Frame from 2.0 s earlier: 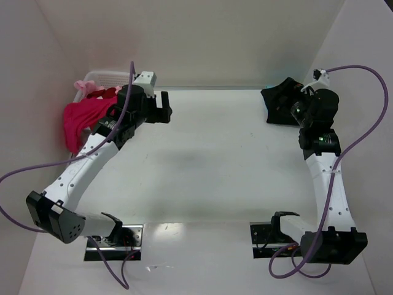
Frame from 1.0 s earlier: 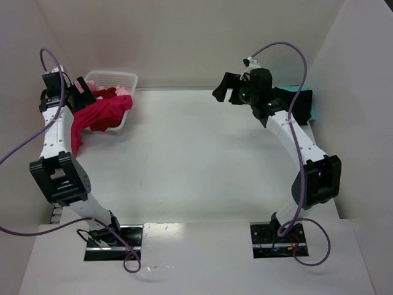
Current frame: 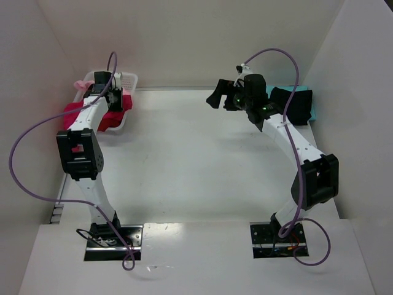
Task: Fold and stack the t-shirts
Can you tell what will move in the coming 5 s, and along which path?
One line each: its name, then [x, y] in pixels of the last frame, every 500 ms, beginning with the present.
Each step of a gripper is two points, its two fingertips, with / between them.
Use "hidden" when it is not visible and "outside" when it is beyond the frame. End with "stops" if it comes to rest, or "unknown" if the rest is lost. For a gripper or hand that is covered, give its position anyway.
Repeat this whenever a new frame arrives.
crimson t-shirt: [92, 118] [112, 102] [159, 103] [182, 144] [177, 162] [175, 170] stops
white plastic basket: [105, 102] [106, 101] [111, 100] [114, 100] [113, 99] [112, 99] [110, 99] [105, 100] stops
dark red t-shirt: [103, 109] [105, 109] [111, 109] [115, 110] [113, 109] [112, 108] [110, 108] [105, 108] stops
robot's left gripper: [115, 109]/[120, 109] [112, 83]/[112, 83] [142, 51]/[142, 51] [167, 123]/[167, 123] [170, 129]/[187, 133] [151, 122]/[170, 125] [141, 122]/[160, 123] [132, 124]/[151, 123] [130, 119]/[149, 118] [128, 117]/[148, 116] [135, 139]/[154, 138]
robot's right gripper: [207, 100]/[223, 102] [208, 99]/[224, 101] [216, 92]/[232, 93] [239, 94]/[256, 95] [232, 105]/[249, 108] [232, 105]/[249, 108] [231, 105]/[248, 108] [229, 106]/[246, 109] [225, 113]/[242, 116] [202, 145]/[219, 146] [193, 152]/[208, 153]

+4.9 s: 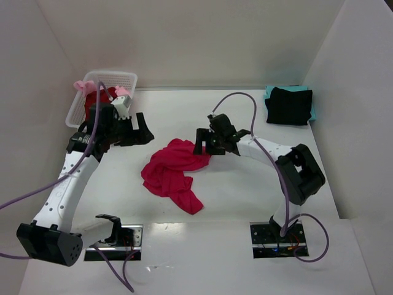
crimson t-shirt: [175, 170] [175, 169] [201, 128] [207, 132] [223, 139] [228, 142] [229, 142] [230, 142] [229, 141] [222, 129] [214, 131]
robot's left gripper: [134, 138]/[153, 136] [138, 142]/[156, 140] [158, 152]/[175, 154] [181, 152]/[197, 155] [195, 144]/[209, 149] [208, 141]/[221, 149] [210, 140]/[221, 146] [214, 144]/[221, 147] [218, 143]/[218, 143] [204, 110]/[204, 110] [157, 94]/[157, 94]
robot's right gripper: [194, 153]/[209, 153] [197, 145]/[197, 145] [202, 98]/[202, 98] [212, 113]/[212, 113] [256, 119]/[256, 119] [256, 127]/[256, 127] [268, 131]/[268, 131] [268, 132]/[268, 132] [267, 133]/[267, 133] [263, 125]/[263, 125] [254, 104]/[254, 104]

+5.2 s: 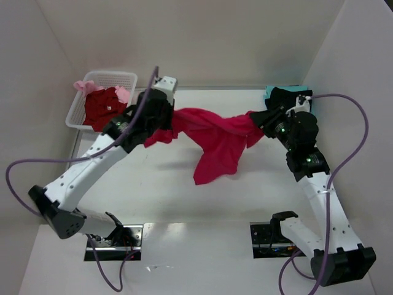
crimson t-shirt: [211, 138] [210, 157] [208, 159] [206, 158] [202, 133] [200, 110] [205, 148] [207, 161] [209, 149] stops
robot's left gripper: [170, 115]/[170, 115] [177, 130]/[177, 130] [165, 139]/[165, 139] [158, 142]/[158, 142] [146, 123]/[146, 123] [131, 100]/[131, 100] [138, 126]/[138, 126] [149, 144]/[149, 144] [147, 128]/[158, 128] [136, 134]/[154, 131] [134, 163]/[151, 156]
robot's right gripper: [251, 113]/[254, 117] [242, 126]/[255, 137] [242, 142]/[255, 152] [245, 156]/[246, 157] [251, 96]/[251, 96] [272, 71]/[272, 71] [261, 96]/[261, 96] [246, 122]/[246, 122] [240, 106]/[240, 106] [229, 97]/[244, 103] [233, 119]/[249, 127]

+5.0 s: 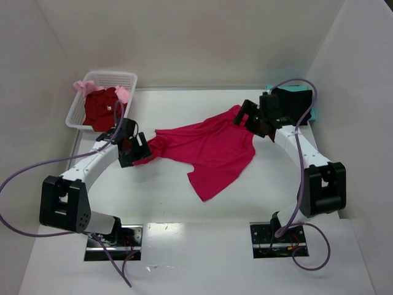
robot's left gripper: [133, 164]/[150, 157] [132, 166]/[143, 158] [130, 168]/[140, 161] [132, 165]/[135, 162] [134, 158]/[134, 158] [133, 146]/[133, 146] [131, 146]/[131, 146] stops
robot's right gripper: [233, 122]/[249, 130] [231, 126]/[247, 134] [231, 126]/[247, 134] [231, 126]/[246, 135] [226, 137]/[242, 145] [214, 167]/[231, 175] [227, 171]/[243, 181] [231, 173]/[244, 182] [232, 173]/[244, 180] [232, 171]/[242, 177] [236, 169]/[236, 169]

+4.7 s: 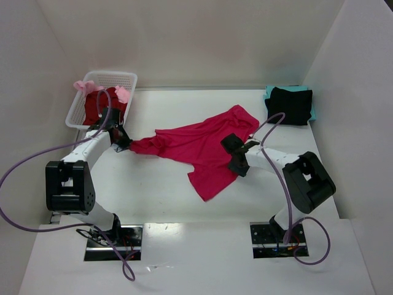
crimson t-shirt: [208, 147] [204, 144] [198, 122] [196, 128] [195, 133] [193, 124] [200, 123] [189, 141] [197, 137] [203, 136] [203, 141]
robot's left gripper: [129, 147]/[129, 147] [127, 142]/[127, 142] [112, 112]/[112, 112] [91, 100]/[91, 100] [74, 94]/[74, 94] [84, 96]/[84, 96] [72, 98]/[72, 98] [88, 84]/[88, 84] [120, 108]/[120, 108] [116, 87]/[116, 87] [97, 94]/[97, 94]
robot's right gripper: [234, 170]/[240, 173] [238, 151]/[238, 151] [266, 97]/[266, 97] [277, 74]/[277, 74] [296, 74]/[296, 74] [289, 93]/[289, 93] [306, 102]/[306, 102] [288, 91]/[288, 91] [269, 105]/[269, 105] [275, 83]/[275, 83] [314, 90]/[314, 90]

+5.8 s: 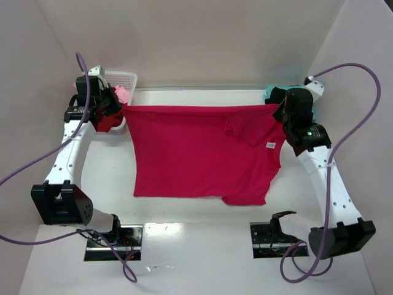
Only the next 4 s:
crimson t-shirt: [204, 151] [211, 126] [211, 126] [202, 158] [205, 160] [205, 151] [204, 139] [205, 136] [203, 134]
robot's left gripper: [120, 104]/[120, 104] [109, 81]/[109, 81] [79, 96]/[79, 96] [101, 103]/[101, 103] [122, 118]/[122, 118] [131, 108]/[131, 108] [135, 92]/[135, 92] [139, 94]/[139, 94] [140, 95]/[140, 95]
robot's right gripper: [282, 107]/[282, 107] [293, 80]/[293, 80] [336, 97]/[336, 97] [301, 109]/[301, 109] [274, 122]/[274, 122] [264, 119]/[264, 119] [265, 99]/[265, 99] [258, 95]/[258, 95] [254, 95]/[254, 95]

